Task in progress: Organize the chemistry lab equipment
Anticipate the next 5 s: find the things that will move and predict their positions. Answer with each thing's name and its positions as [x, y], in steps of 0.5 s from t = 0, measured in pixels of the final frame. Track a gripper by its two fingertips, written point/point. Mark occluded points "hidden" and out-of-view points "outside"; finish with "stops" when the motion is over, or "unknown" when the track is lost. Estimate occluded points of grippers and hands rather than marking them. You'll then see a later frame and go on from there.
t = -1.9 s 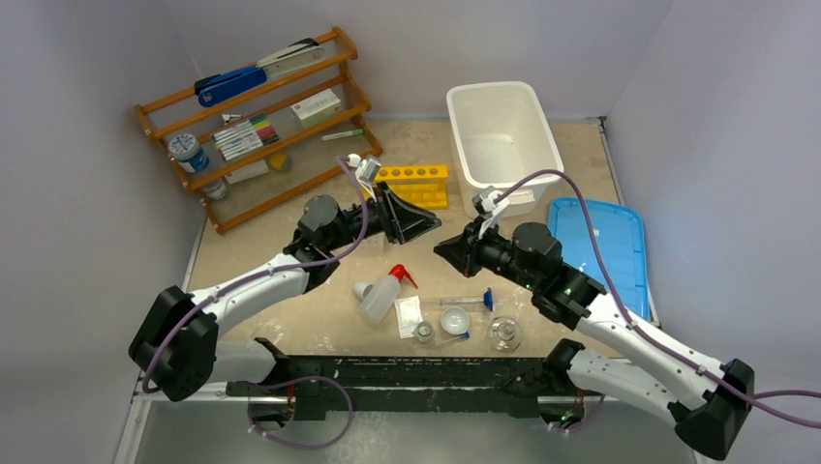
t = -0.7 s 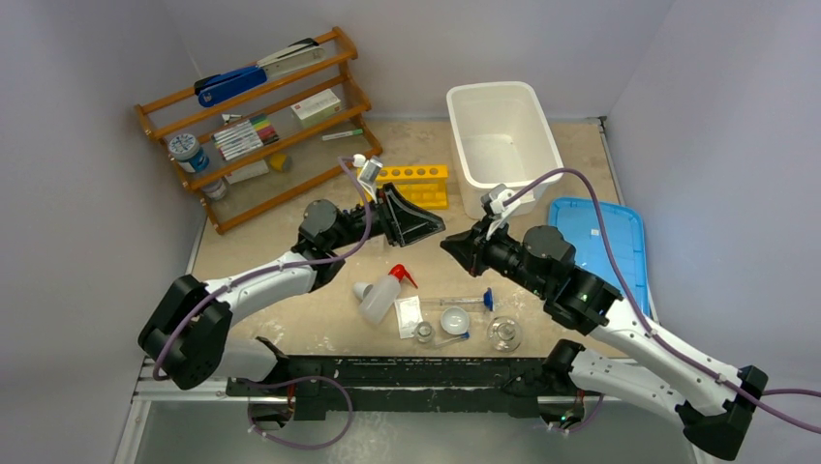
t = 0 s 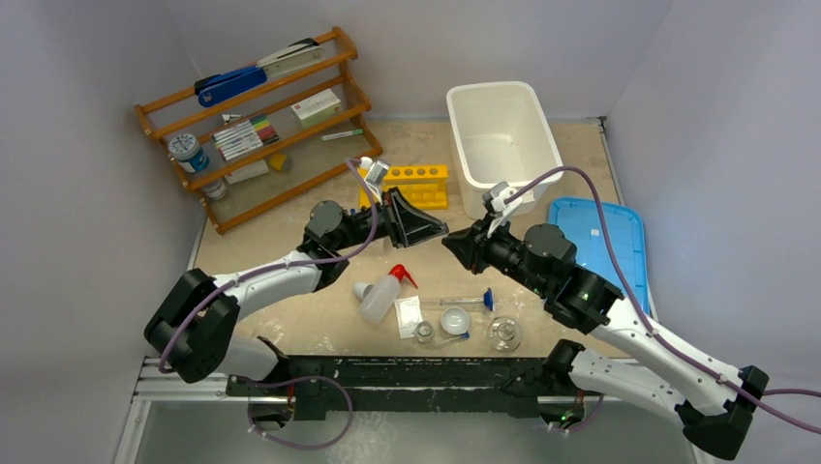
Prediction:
clear glass test tube: [445, 235] [450, 222] [449, 200] [450, 187] [451, 186] [453, 183] [453, 174] hidden hidden hidden hidden
robot's left gripper: [446, 225]/[447, 226] [445, 205]/[445, 205] [444, 187]/[442, 185] [444, 177]/[441, 175] [447, 177]/[444, 175] [449, 179]/[443, 175] [422, 193]/[417, 184] [380, 180]/[387, 177] [335, 196]/[355, 192] stops
robot's right gripper: [443, 239]/[447, 236] [463, 231]/[484, 218] [458, 208]/[482, 193] [457, 191]/[472, 182] [456, 187]/[466, 181] [460, 185]/[462, 184] [464, 174]/[466, 173] [445, 161]/[447, 161] [421, 175]/[423, 174] [421, 181]/[423, 180] [425, 175]/[427, 175]

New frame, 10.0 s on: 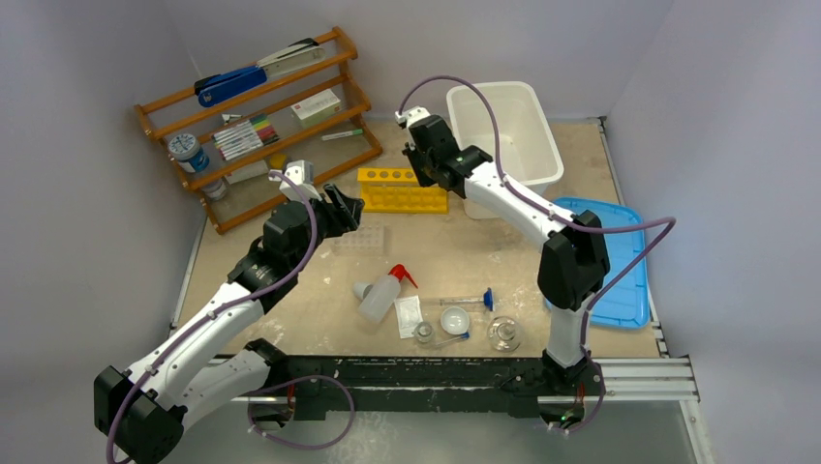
small white crucible: [363, 291] [363, 291] [363, 291] [363, 291] [363, 291] hidden [363, 291] [360, 291] [356, 299] [350, 307] hidden
robot's left gripper: [340, 204]/[361, 201] [341, 204]/[362, 201] [341, 204]/[362, 201] [341, 205]/[362, 201] [361, 215]/[383, 216] [391, 251]/[411, 258] [393, 250]/[396, 251] [366, 244]/[379, 246] [365, 246]/[379, 248] [372, 250]/[390, 254] [408, 283]/[426, 292]
robot's right gripper: [423, 172]/[425, 172] [422, 183]/[424, 182] [420, 183]/[422, 182] [414, 193]/[430, 184] [431, 166]/[452, 158] [463, 239]/[482, 235] [428, 293]/[432, 291] [400, 285]/[414, 279] [414, 274]/[414, 274] [426, 255]/[431, 254] [457, 247]/[476, 245]

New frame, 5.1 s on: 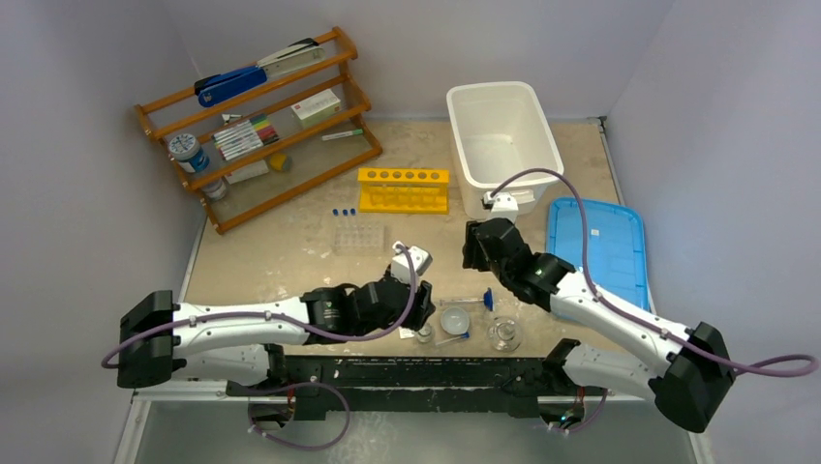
white plastic bin: [504, 149] [504, 149] [504, 149] [504, 149] [504, 149] [504, 149] [504, 149] [504, 149] [506, 150] [510, 152] [514, 173]
robot's left gripper: [418, 296]/[433, 306] [408, 301]/[425, 312] [361, 241]/[391, 245] [358, 244]/[388, 247] [359, 244]/[389, 248] [358, 245]/[389, 249] [361, 244]/[392, 249] [411, 195]/[443, 197] [443, 152]/[471, 150] [465, 164]/[475, 163] [467, 179]/[472, 179]
robot's right gripper: [464, 249]/[484, 247] [465, 255]/[491, 253] [402, 326]/[435, 312] [407, 329]/[434, 319] [413, 328]/[433, 322] [420, 327]/[432, 323] [450, 249]/[464, 248] [500, 163]/[516, 163] [541, 158]/[558, 160] [550, 168]/[566, 169] [545, 169]/[562, 170]

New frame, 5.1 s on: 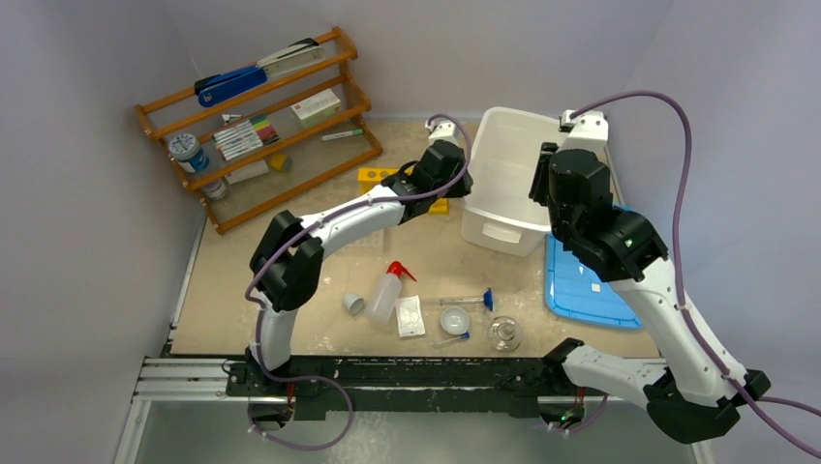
robot's left gripper: [465, 181]/[471, 181] [463, 201]/[476, 200] [453, 207]/[479, 204] [438, 184]/[468, 181] [428, 185]/[459, 183] [424, 187]/[456, 185] [419, 193]/[452, 194] [454, 284]/[472, 299] [489, 298]/[515, 324] [498, 316]/[517, 337] [502, 318]/[516, 334]
robot's right gripper: [542, 168]/[559, 169] [523, 166]/[538, 166] [497, 165]/[510, 164] [485, 177]/[496, 176] [481, 180]/[492, 180] [481, 177]/[494, 177] [488, 156]/[512, 156] [535, 164]/[562, 168] [556, 199]/[585, 206] [560, 202]/[589, 209] [560, 205]/[591, 211]

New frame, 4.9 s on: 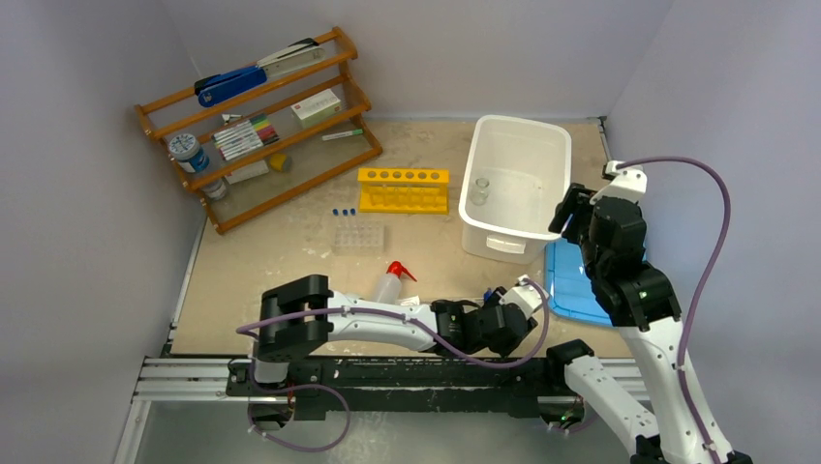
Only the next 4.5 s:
robot's left gripper: [501, 318]/[516, 335] [506, 319]/[516, 330] [507, 321]/[514, 328] [521, 279]/[529, 286] [510, 199]/[519, 205] [506, 190]/[514, 195] [504, 203]/[511, 207] [492, 210]/[500, 214] [489, 203]/[504, 210] [497, 179]/[514, 186]
robot's right gripper: [560, 204]/[590, 211] [561, 205]/[591, 212] [561, 205]/[591, 211] [564, 205]/[594, 212] [576, 197]/[607, 205] [581, 198]/[612, 206] [576, 204]/[607, 211] stops

